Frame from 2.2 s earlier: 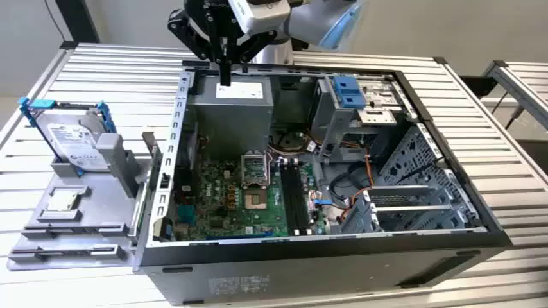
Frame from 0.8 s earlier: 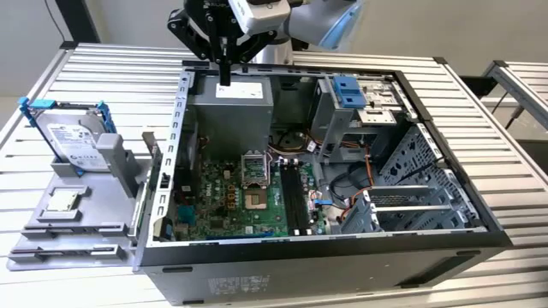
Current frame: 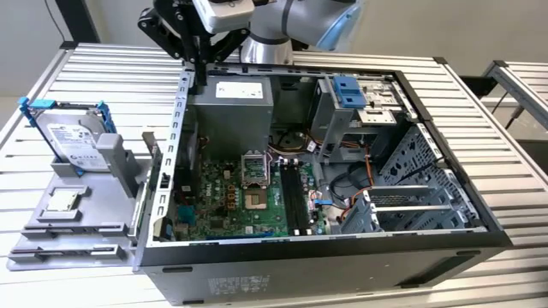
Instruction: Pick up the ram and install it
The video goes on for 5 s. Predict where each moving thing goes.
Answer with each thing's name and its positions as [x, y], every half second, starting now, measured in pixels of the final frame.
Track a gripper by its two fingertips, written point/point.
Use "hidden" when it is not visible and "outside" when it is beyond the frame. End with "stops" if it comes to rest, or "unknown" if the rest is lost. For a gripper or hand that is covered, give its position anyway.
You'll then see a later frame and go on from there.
black robot gripper: [200, 85]/[205, 85] [182, 86]/[187, 86] [164, 86]/[170, 86] [147, 87]/[152, 87] [129, 88]/[135, 88] [112, 89]/[117, 89] [96, 91]/[101, 91] [86, 91]/[91, 91] [76, 91]/[81, 91] [66, 91]/[71, 91] [56, 91]/[61, 91]

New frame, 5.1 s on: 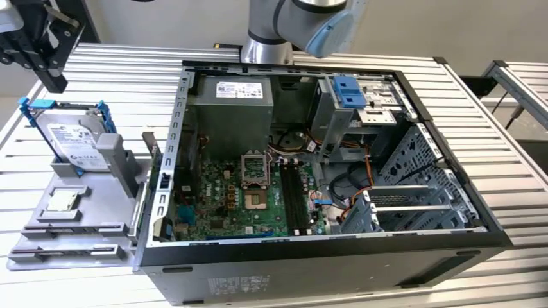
black robot gripper: [54, 92]/[59, 92] [50, 99]/[55, 99] [45, 107]/[51, 107] [41, 115]/[46, 115] [34, 125]/[39, 125] [21, 139]/[26, 139] [9, 153]/[14, 153] [0, 163]/[2, 163] stops

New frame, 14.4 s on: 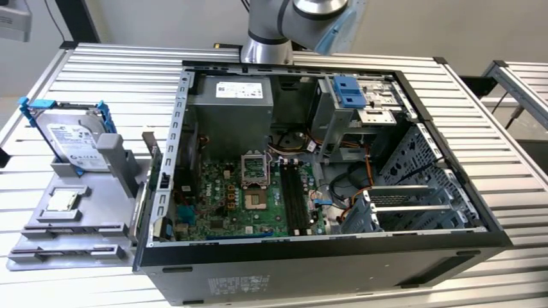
black robot gripper: [0, 166]/[4, 161] [0, 169]/[5, 157] [0, 172]/[6, 153] [0, 175]/[7, 150] [0, 178]/[8, 146] [0, 180]/[9, 144] [0, 181]/[10, 144] [0, 183]/[12, 146] [0, 187]/[15, 151] [2, 193]/[18, 156] [3, 200]/[20, 162]

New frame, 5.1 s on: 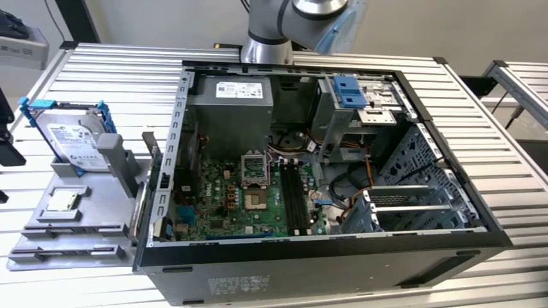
black robot gripper: [3, 201]/[21, 163] [8, 202]/[25, 165] [12, 204]/[29, 166] [16, 205]/[33, 168] [19, 209]/[35, 172] [21, 214]/[37, 178] [23, 220]/[39, 183] [25, 226]/[41, 189] [28, 231]/[43, 194] [32, 236]/[46, 199] [35, 239]/[49, 202]

